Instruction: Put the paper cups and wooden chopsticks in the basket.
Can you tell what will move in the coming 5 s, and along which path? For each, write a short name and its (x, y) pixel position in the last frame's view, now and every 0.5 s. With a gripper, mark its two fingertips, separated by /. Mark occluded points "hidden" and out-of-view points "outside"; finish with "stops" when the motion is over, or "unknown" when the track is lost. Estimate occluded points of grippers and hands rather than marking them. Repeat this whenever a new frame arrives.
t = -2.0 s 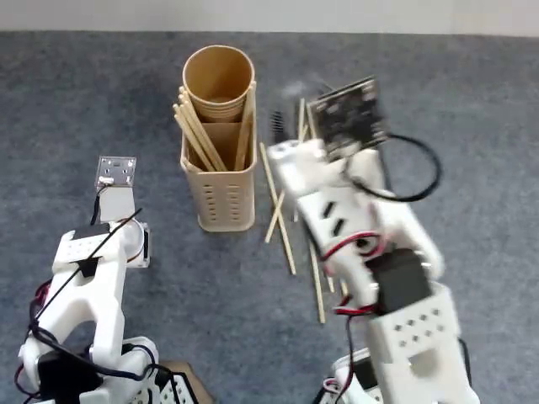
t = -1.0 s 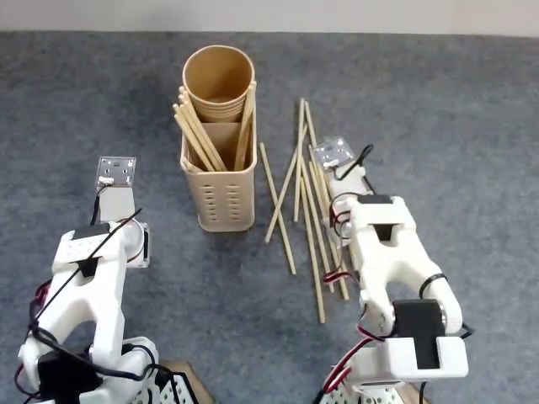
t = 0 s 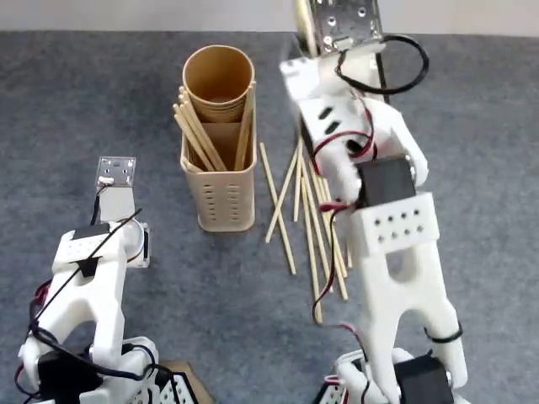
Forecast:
wooden chopstick: (312, 55) (234, 61) (216, 135) (225, 205) (237, 255) stops
wooden chopstick: (313, 50) (230, 55) (201, 119) (195, 145) stops
wooden chopstick: (348, 200) (348, 200) (348, 200) (348, 200) (348, 200) (348, 200) (345, 170) (308, 58) (235, 84) (243, 135) (243, 135)
wooden chopstick: hidden (355, 199) (355, 199) hidden hidden (355, 199) hidden (311, 58) (238, 84) (247, 133) (248, 133)
right gripper: (303, 40)/(315, 37) (221, 52)/(237, 54) (216, 104)/(256, 87) (272, 144)/(319, 126) (340, 194)/(374, 187) (344, 200)/(368, 197) (342, 161)/(351, 160) (304, 53)/(315, 50) (227, 83)/(248, 76) (253, 113)/(299, 96) (332, 207)/(368, 199)

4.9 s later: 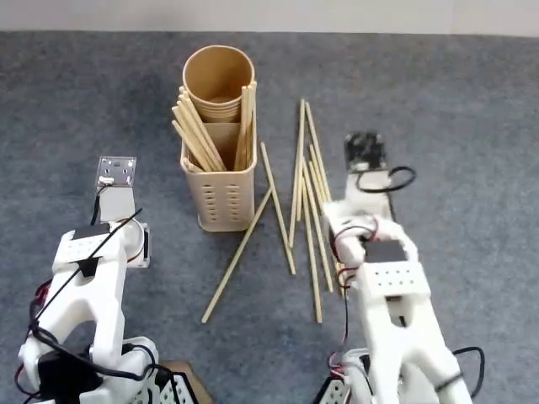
wooden chopstick: (328, 230) (328, 230) (334, 230) (332, 230) (331, 213) (335, 169) (328, 90) (242, 49) (219, 77) (235, 124) (240, 135)
wooden chopstick: (328, 210) (328, 210) (334, 210) (332, 210) (332, 193) (335, 150) (329, 72) (240, 38) (216, 66) (203, 122) (202, 135)
wooden chopstick: (299, 160) (299, 160) (299, 160) (299, 160) (296, 160) (290, 160) (286, 161) hidden (286, 161) stops
right gripper: (334, 200)/(371, 192) (325, 233)/(355, 226) (332, 231)/(347, 228) (328, 235)/(340, 232) (326, 225)/(337, 222) (329, 193)/(340, 190) (322, 109)/(334, 107) (237, 53)/(250, 51) (216, 94)/(230, 89) (214, 107)/(236, 94) (302, 162)/(319, 155)

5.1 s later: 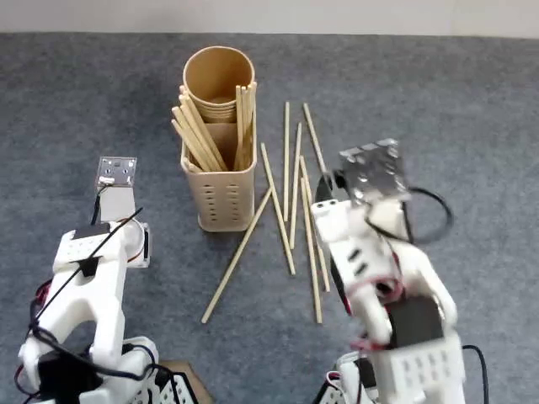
wooden chopstick: (311, 250) (311, 250) (310, 250) (309, 250) (309, 250) (307, 207) (305, 153) (302, 99) (248, 79) (219, 111) (212, 136)
wooden chopstick: (315, 224) (315, 224) (315, 224) (315, 224) (315, 224) (313, 181) (311, 127) (309, 74) (252, 60) (226, 102) (222, 131)
wooden chopstick: (296, 185) (296, 185) (296, 185) (296, 185) (296, 185) (292, 185) (287, 185) (282, 185) hidden (281, 185) (281, 185)
wooden chopstick: (286, 161) (286, 161) (286, 161) (286, 161) (286, 161) (283, 161) (279, 161) (275, 161) stops
right gripper: (324, 175)/(339, 171) (312, 228)/(329, 222) (307, 241)/(326, 235) (304, 244)/(325, 237) (306, 253)/(321, 248) (302, 219)/(316, 215) (297, 174)/(312, 171) (292, 129)/(307, 127) (240, 98)/(256, 94) (226, 91)/(262, 79) (242, 118)/(286, 103)

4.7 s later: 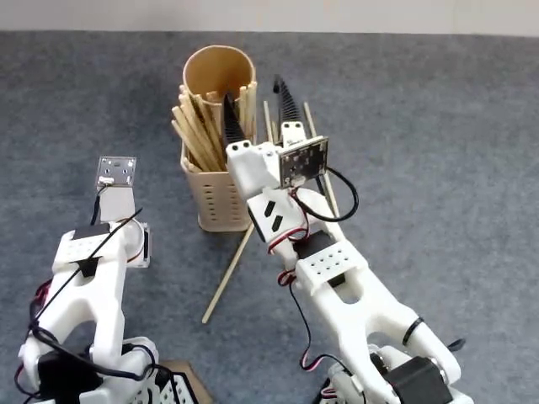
wooden chopstick: (281, 185) (281, 185) (281, 185) (281, 185) (284, 185) (295, 144) (260, 95) (209, 75) (231, 112) (251, 139) (251, 139)
wooden chopstick: (274, 161) (274, 161) (274, 161) (274, 161) (275, 160) (290, 121) (257, 75) (200, 55) (197, 91) (208, 135) (208, 135)
right gripper: (227, 93)/(277, 76) (252, 135)/(292, 120) (276, 176)/(308, 165) (280, 199)/(307, 191) (276, 193)/(292, 188) (293, 161)/(303, 158) (258, 111)/(269, 109) (201, 80)/(216, 75) (211, 120)/(239, 108) (237, 157)/(266, 143) (244, 235)/(271, 224)

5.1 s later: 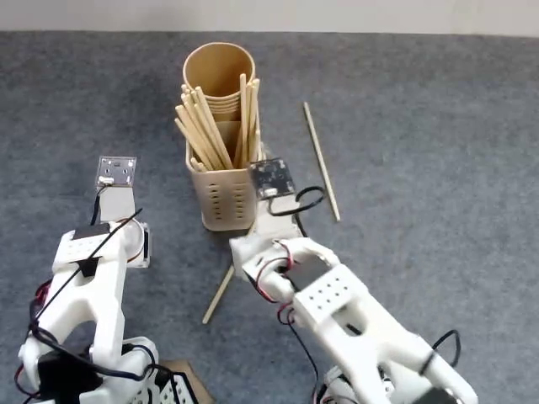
beige plastic basket: (224, 158) (224, 158) (224, 158) (224, 158) (224, 158) (224, 158) (225, 158) (235, 161) (230, 159) (225, 157) (223, 156)
stack of brown paper cups: (220, 82) (220, 82) (220, 82) (220, 82) (220, 82) (220, 82) (221, 82) (237, 89) (231, 85) (225, 81) (222, 79)
wooden chopstick: (197, 143) (197, 143) (197, 143) (197, 143) (197, 143) (197, 143) (199, 143) (230, 147) (229, 145) stops
wooden chopstick: (246, 133) (246, 133) (246, 133) (246, 133) (246, 133) (246, 133) (247, 134) (258, 143) (252, 140) (246, 136) (243, 135)
wooden chopstick: (251, 131) (251, 131) (251, 131) (251, 131) (251, 131) (251, 131) (252, 132) (264, 141) (258, 138) (252, 135) (248, 133)
wooden chopstick: (244, 126) (244, 126) (244, 126) (244, 126) (244, 126) (244, 126) (245, 127) (252, 143) (247, 139) (241, 135) (238, 133)
wooden chopstick: (205, 133) (205, 133) (205, 133) (205, 133) (205, 133) (205, 133) (206, 134) (218, 141) (213, 136) (208, 131) (205, 129)
wooden chopstick: (211, 135) (211, 135) (211, 135) (211, 135) (211, 135) (211, 135) (213, 135) (236, 144) (234, 140) (232, 135) (232, 133)
wooden chopstick: (216, 131) (216, 131) (216, 131) (216, 131) (216, 131) (216, 131) (218, 132) (242, 144) (239, 139) (237, 134) (235, 131)
wooden chopstick: (251, 139) (251, 139) (251, 139) (251, 139) (251, 139) (251, 139) (252, 140) (268, 151) (260, 147) (253, 143) (248, 141)
left gripper: (140, 246)/(133, 246) (140, 246)/(133, 246) (140, 246)/(133, 246) (140, 246)/(133, 246) (140, 246)/(133, 246) (138, 234)/(132, 234) (160, 222)/(153, 220) (223, 217)/(218, 212) (214, 207)/(208, 203) (205, 197)/(199, 193) (181, 196)/(175, 193)
right gripper: (243, 236)/(271, 229) (244, 246)/(271, 243) (244, 247)/(270, 248) (232, 260)/(256, 264) (252, 272)/(273, 272) (287, 238)/(301, 241) (338, 240)/(348, 238) (337, 255)/(345, 252) (338, 252)/(346, 249) (339, 249)/(347, 246) (332, 252)/(340, 249)

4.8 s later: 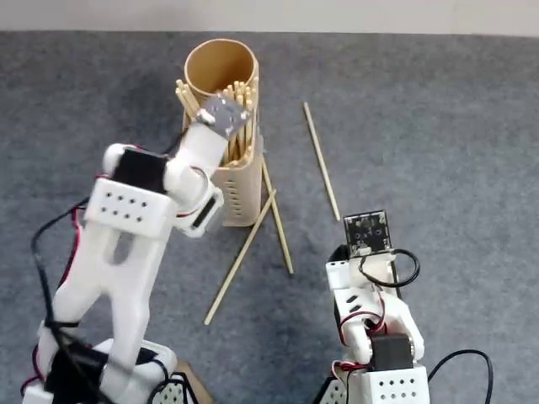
wooden chopstick: (241, 257) (241, 257) (241, 257) (241, 257) (241, 256) (240, 256) (246, 257) (264, 260) (289, 251) (303, 192) (324, 163)
left gripper: (200, 192)/(195, 188) (160, 201)/(153, 200) (119, 210)/(112, 212) (106, 216)/(99, 218) stops
right gripper: (339, 247)/(348, 245) (323, 257)/(332, 253) (306, 267)/(316, 262) (264, 254)/(284, 247) (239, 245)/(263, 243) (236, 250)/(258, 255) (243, 253)/(253, 257) (261, 253)/(268, 255) (286, 237)/(293, 238) (303, 195)/(309, 194) (323, 173)/(330, 171)

